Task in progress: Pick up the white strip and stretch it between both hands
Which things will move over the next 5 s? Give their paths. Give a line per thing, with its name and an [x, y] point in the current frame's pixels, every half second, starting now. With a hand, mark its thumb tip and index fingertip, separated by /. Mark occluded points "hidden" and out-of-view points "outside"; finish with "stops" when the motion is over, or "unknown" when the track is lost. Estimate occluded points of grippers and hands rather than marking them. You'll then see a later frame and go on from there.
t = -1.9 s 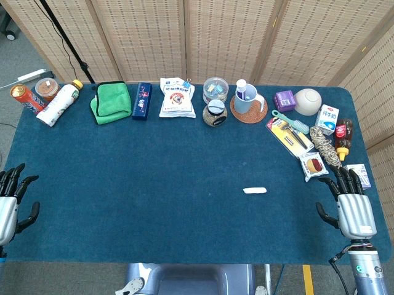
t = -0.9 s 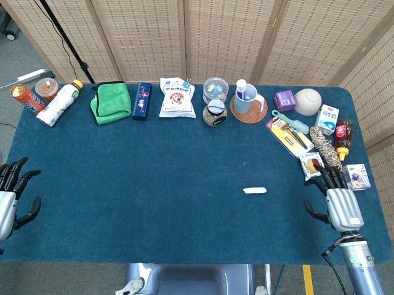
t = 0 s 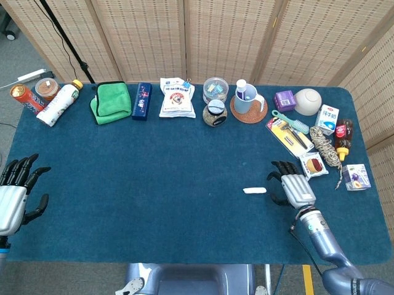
white putty strip: [255, 191] [255, 191] [254, 190] [254, 190] [254, 189] [255, 188] [252, 186] [243, 186] [232, 188] [222, 191] [216, 195]
left hand: [46, 195]/[50, 168] [44, 195]/[49, 169] [42, 196]/[46, 170] [40, 196]/[43, 169] [37, 195]/[41, 169] [39, 195]/[42, 168] [60, 192]/[67, 167] [113, 185]/[124, 170] [154, 190]/[168, 178] [181, 198]/[195, 187] [195, 198]/[209, 188]
right hand: [272, 194]/[268, 179] [268, 195]/[265, 183] [265, 194]/[263, 186] [263, 193]/[262, 186] [262, 192]/[262, 186] [262, 192]/[262, 186] [259, 191]/[260, 184] [251, 191]/[252, 184] [240, 193]/[241, 187] [229, 196]/[230, 189] [223, 199]/[225, 193]

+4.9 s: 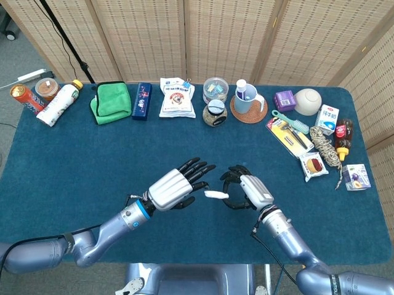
white putty strip: [217, 195] [213, 196] [211, 197] [211, 196] [213, 195] [214, 194] [215, 193] [217, 192] [218, 191] [217, 188] [209, 180]
left hand: [194, 198]/[208, 187] [201, 198]/[213, 189] [206, 198]/[216, 192] [207, 198]/[213, 194] [206, 196]/[213, 192] [206, 195]/[212, 190] [207, 193]/[213, 189] [208, 192]/[214, 188] [208, 191]/[213, 187] [202, 185]/[207, 182] [185, 173]/[190, 170]
right hand: [224, 199]/[225, 192] [221, 200]/[222, 193] [218, 201]/[219, 194] [219, 201]/[220, 194] [221, 200]/[222, 193] [222, 199]/[223, 193] [224, 199]/[225, 193] [226, 199]/[227, 192] [228, 198]/[230, 192] [233, 196]/[235, 191] [244, 195]/[245, 190]

